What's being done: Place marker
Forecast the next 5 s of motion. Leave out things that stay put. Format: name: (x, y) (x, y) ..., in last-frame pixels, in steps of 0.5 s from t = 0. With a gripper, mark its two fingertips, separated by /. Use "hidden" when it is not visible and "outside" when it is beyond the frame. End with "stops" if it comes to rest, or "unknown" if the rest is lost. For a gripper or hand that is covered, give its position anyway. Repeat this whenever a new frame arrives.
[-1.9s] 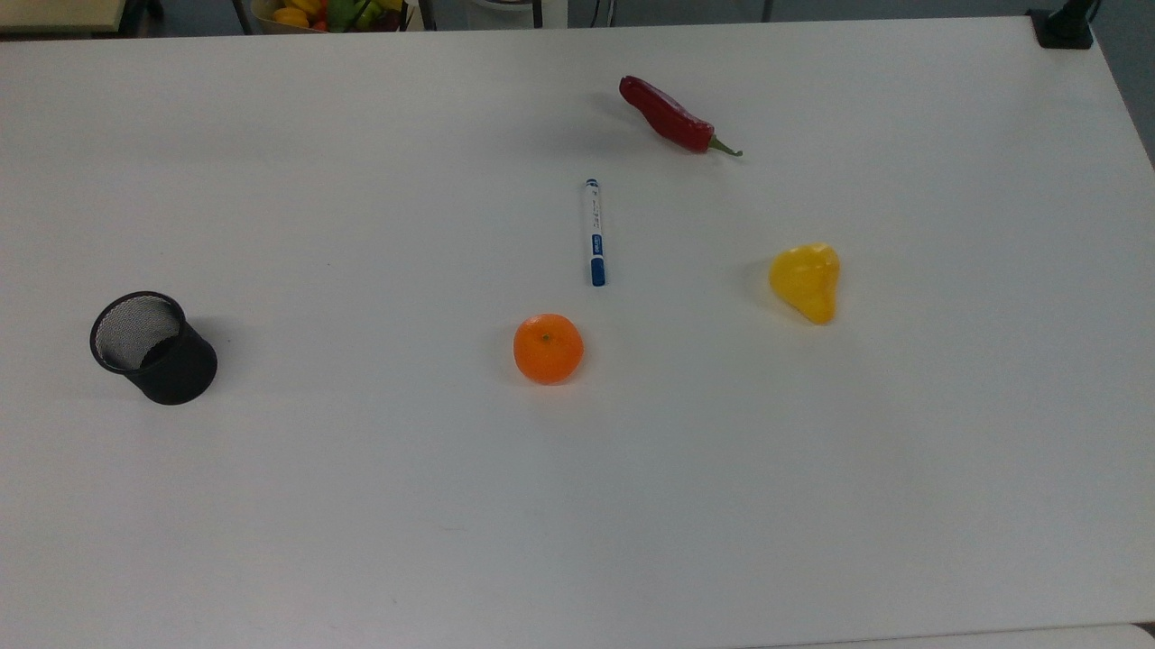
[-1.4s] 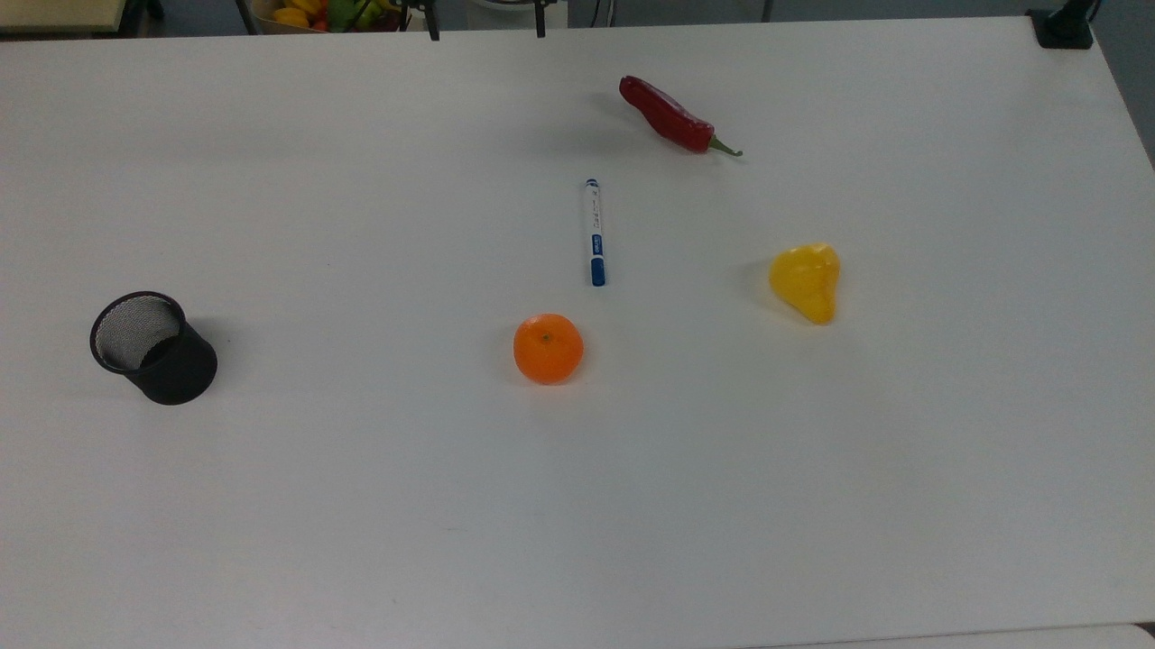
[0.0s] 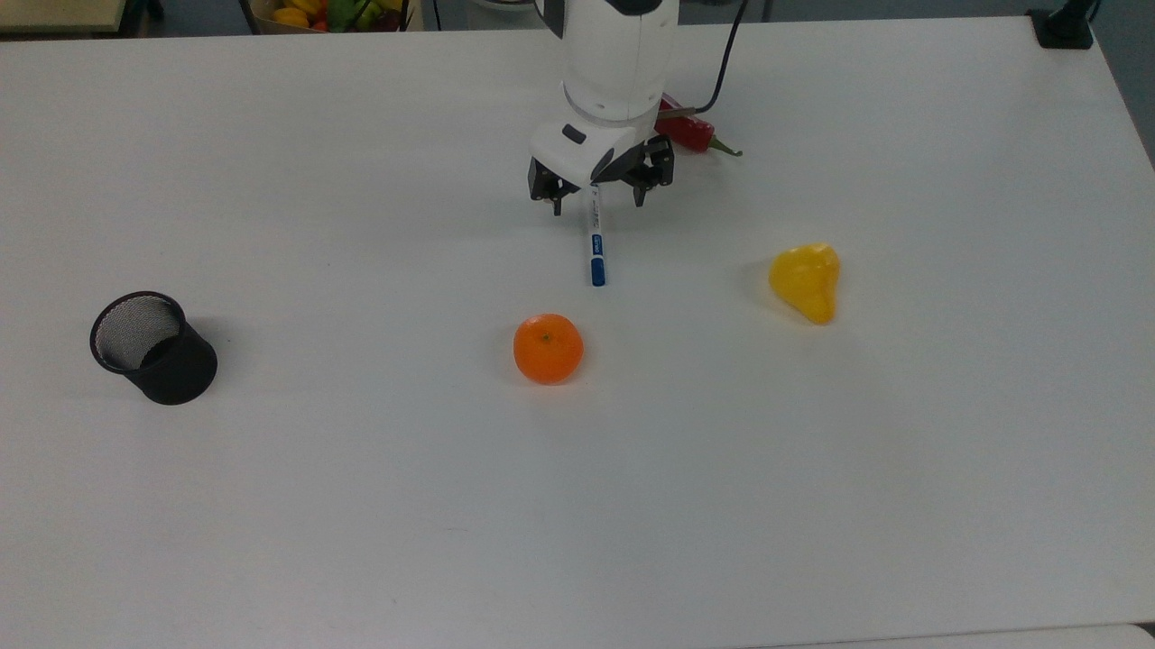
blue and white marker: (596, 233) (596, 233) (596, 233) (598, 233) (593, 232) (584, 224) (556, 175) (503, 106) (368, 96) (204, 154) (64, 221)
gripper: (559, 209)/(633, 201) (569, 231)/(636, 225) (573, 237)/(626, 232) (588, 238)/(606, 236) (590, 238)/(602, 237) (574, 232)/(587, 232) (551, 194)/(565, 194) (496, 107)/(513, 108) (369, 94)/(386, 97) (139, 131)/(155, 137) (56, 220)/(71, 227)

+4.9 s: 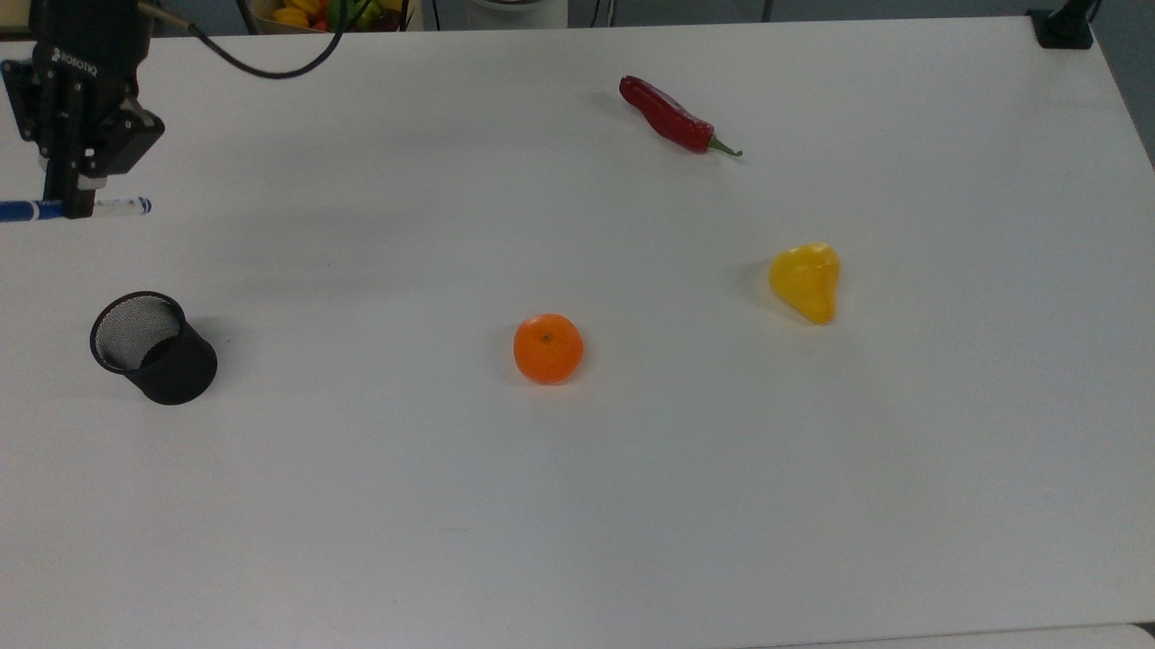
blue and white marker: (67, 209) (56, 278) (70, 314) (95, 326) (137, 350) stops
gripper: (60, 205)/(75, 213) (46, 274)/(60, 282) (64, 314)/(77, 321) (80, 318)/(97, 328) (57, 293)/(128, 332) (51, 285)/(126, 327) (59, 177)/(129, 222) (151, 46)/(226, 84) (288, 11)/(378, 38) (401, 19)/(500, 34) (438, 32)/(538, 28)

